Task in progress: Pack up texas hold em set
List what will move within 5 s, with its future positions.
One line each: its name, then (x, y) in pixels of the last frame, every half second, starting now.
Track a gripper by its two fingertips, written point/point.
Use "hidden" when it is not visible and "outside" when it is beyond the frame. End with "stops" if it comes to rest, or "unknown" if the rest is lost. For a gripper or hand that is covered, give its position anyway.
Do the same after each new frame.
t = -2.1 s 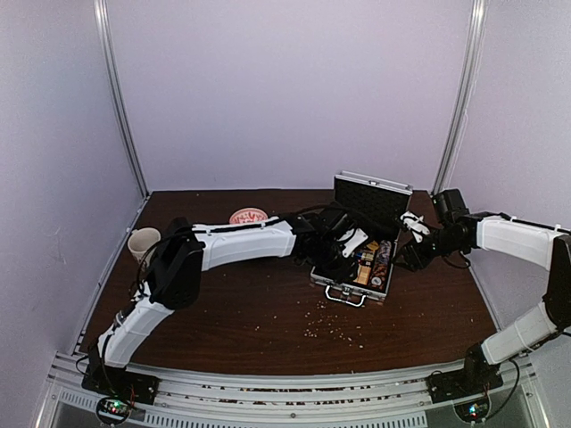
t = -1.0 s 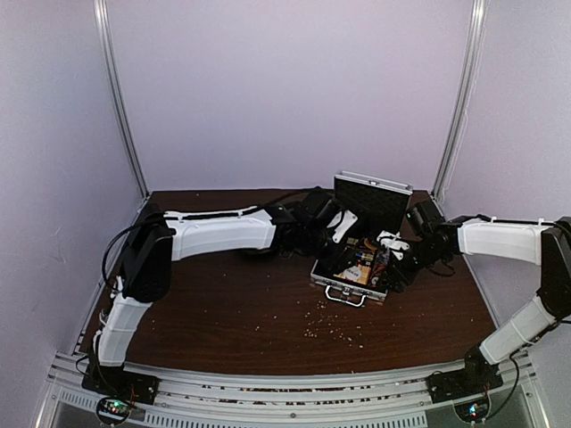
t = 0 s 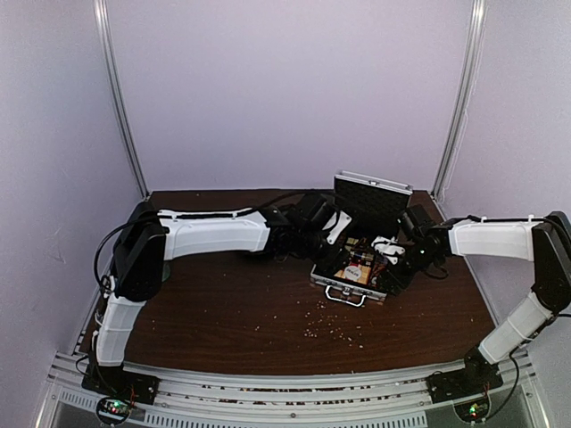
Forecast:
silver aluminum poker case: (361, 239) (362, 238) (362, 238) (362, 238) (362, 238) (362, 238) (362, 238) (362, 238) (358, 259) stops
robot's left gripper: (330, 249)/(347, 264) (328, 253)/(345, 268) (326, 256)/(343, 271) (325, 258)/(342, 272) (324, 259)/(341, 274) (317, 254)/(335, 269) (292, 225)/(315, 242) (285, 230)/(308, 246) (268, 238)/(292, 256) (274, 254)/(301, 270) (318, 277)/(340, 292)
robot's right gripper: (378, 288)/(393, 268) (380, 276)/(397, 258) (379, 276)/(396, 258) (376, 281)/(393, 262) (382, 278)/(399, 260) (385, 273)/(402, 255) (409, 213)/(424, 203) (402, 169)/(412, 169) (392, 199)/(401, 196) (394, 233)/(407, 227) (390, 249)/(407, 242)

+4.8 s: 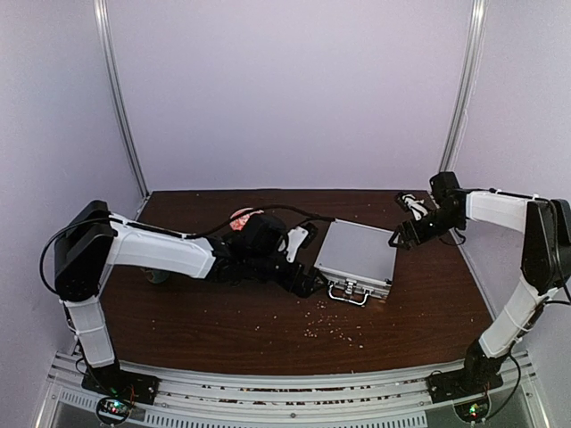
silver aluminum poker case: (356, 260) (356, 260) (345, 260) (338, 260) stops
robot's left gripper: (303, 268)/(327, 284) (332, 287)/(352, 301) (334, 291)/(353, 304) (322, 295)/(343, 308) (331, 293)/(352, 304) (332, 296)/(353, 308) (340, 283)/(360, 294) (344, 283)/(350, 287) (339, 295)/(340, 295) stops
robot's right gripper: (390, 243)/(407, 236) (387, 254)/(404, 248) (361, 253)/(377, 243) (370, 240)/(386, 229) (357, 259)/(363, 254) (355, 260)/(361, 254) stops

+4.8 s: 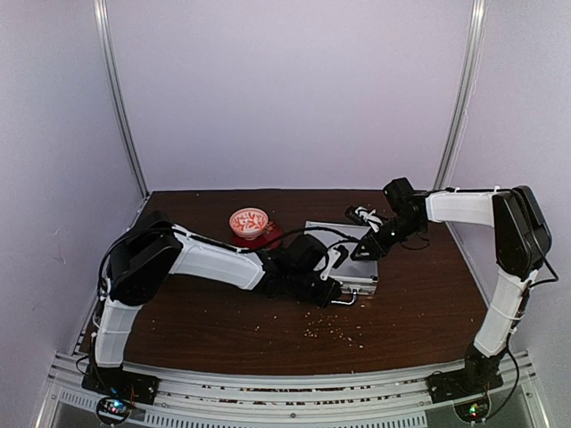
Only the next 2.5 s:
robot's left gripper: (338, 294)/(339, 294) (336, 296)/(336, 296) (333, 296)/(334, 297) (334, 257)/(338, 260) (263, 206)/(293, 223) (204, 172)/(240, 183)
robot's right gripper: (352, 259)/(358, 253) (351, 259)/(357, 252) (351, 258)/(357, 251) (369, 240)/(377, 231) (396, 198)/(424, 185) (411, 178)/(442, 176)

